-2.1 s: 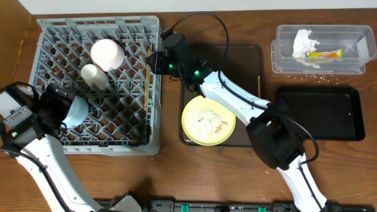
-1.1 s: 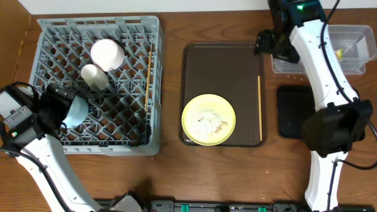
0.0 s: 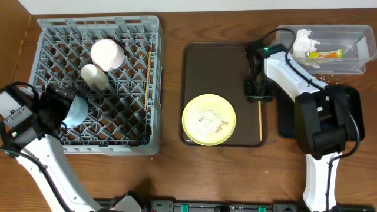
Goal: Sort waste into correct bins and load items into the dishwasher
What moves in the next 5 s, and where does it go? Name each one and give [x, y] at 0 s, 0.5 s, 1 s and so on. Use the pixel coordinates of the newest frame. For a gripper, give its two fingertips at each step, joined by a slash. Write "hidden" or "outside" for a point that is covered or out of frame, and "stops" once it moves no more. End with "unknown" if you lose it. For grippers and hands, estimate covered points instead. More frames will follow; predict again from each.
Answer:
wooden chopstick: [260, 108] [248, 97] [205, 40] [144, 58] [147, 68] [149, 77] [150, 81] stops
yellow plate: [209, 120] [209, 120] [209, 120] [209, 120] [209, 120] [209, 120] [209, 119] [215, 112] [224, 101] stops
rice and food scraps: [210, 122] [210, 122] [210, 122] [210, 122] [210, 122] [210, 122] [210, 122] [215, 115] [222, 105] stops
robot's right gripper: [252, 102]/[261, 102] [251, 97]/[251, 97] [206, 17]/[206, 17] [144, 55]/[144, 55] [147, 57]/[156, 57] [185, 48]/[198, 50] [226, 97]/[235, 96] [235, 104]/[238, 104] [251, 74]/[262, 74] [193, 61]/[213, 59] [184, 85]/[201, 81]

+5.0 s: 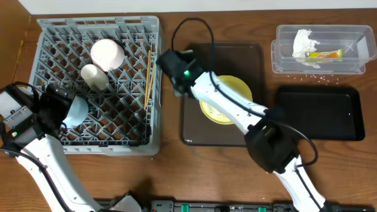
yellow plate: [226, 100] [226, 100] [226, 96] [228, 87] [226, 83] [229, 81] [247, 80] [274, 79] [300, 78] [318, 84] [326, 89]
rice and food scraps: [224, 104] [224, 104] [225, 100] [227, 93] [226, 89] [228, 87] [246, 86] [271, 85] [297, 84] [315, 88] [328, 94]
robot's right gripper: [184, 85]/[201, 81] [193, 93]/[206, 90] [199, 94]/[203, 93] [202, 92]/[202, 92] [202, 92]/[202, 92] [204, 90]/[204, 90] [208, 81]/[208, 81] [237, 54]/[237, 54] [280, 53]/[280, 53] [305, 60]/[305, 60] [317, 64]/[317, 64]

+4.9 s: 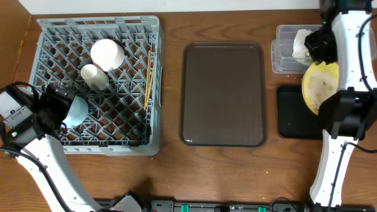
yellow plate: [326, 88] [322, 90] [320, 94] [319, 92] [321, 91] [318, 100] [320, 96] [318, 95] stops
rice and food scraps: [328, 92] [332, 98] [329, 103] [327, 100] [329, 98] [324, 110] [325, 106] [326, 114] stops
robot's right gripper: [317, 63]/[317, 63] [313, 63]/[313, 63] [304, 67]/[304, 67] [310, 68]/[310, 68] [317, 58]/[317, 58] [311, 73]/[311, 73] [314, 69]/[314, 69] [313, 68]/[313, 68] [313, 68]/[313, 68] [312, 67]/[312, 67] [310, 67]/[310, 67]

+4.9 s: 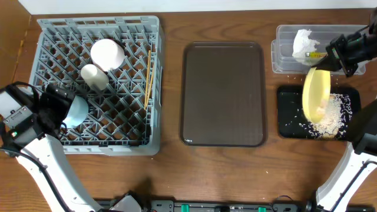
yellow plate: [316, 95] [317, 92] [317, 90] [318, 90] [321, 90] [325, 89] [325, 81] [307, 75] [249, 45] [166, 16] [146, 55]
robot's right gripper: [311, 68]/[311, 68] [316, 63]/[316, 63] [314, 63]/[314, 63] [323, 64]/[323, 64] [322, 64]/[322, 64] [323, 62]/[323, 62] [332, 52]/[332, 52] [320, 54]/[320, 54] [250, 15]/[250, 15] [161, 11]/[161, 11] [142, 49]/[144, 50]

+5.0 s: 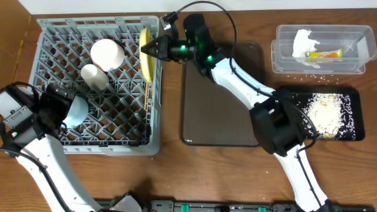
robot's right gripper: [142, 49]/[144, 50] [158, 55]/[170, 58] [248, 38]/[276, 35] [253, 51]/[289, 44] [259, 65]/[295, 57] [256, 57]/[291, 49] [261, 56]/[295, 49] [270, 90]/[302, 91] [281, 113]/[311, 116] [289, 117]/[320, 122] [290, 122]/[322, 124]

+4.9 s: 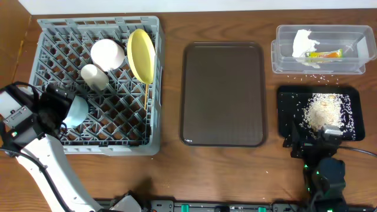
robot's left gripper: [56, 116]/[67, 91] [56, 116]/[67, 91] [56, 116]/[67, 91] [56, 116]/[67, 91] [56, 116]/[67, 91] [56, 116]/[67, 91] [56, 116]/[67, 91] [56, 116]/[67, 91] [56, 116]/[67, 91] [57, 117]/[68, 91] [77, 118]/[96, 99]
robot's right gripper: [292, 121]/[323, 126] [287, 123]/[322, 118] [291, 122]/[327, 118] [292, 122]/[327, 118] [289, 124]/[322, 122] [294, 122]/[327, 122] [297, 120]/[332, 120] stops

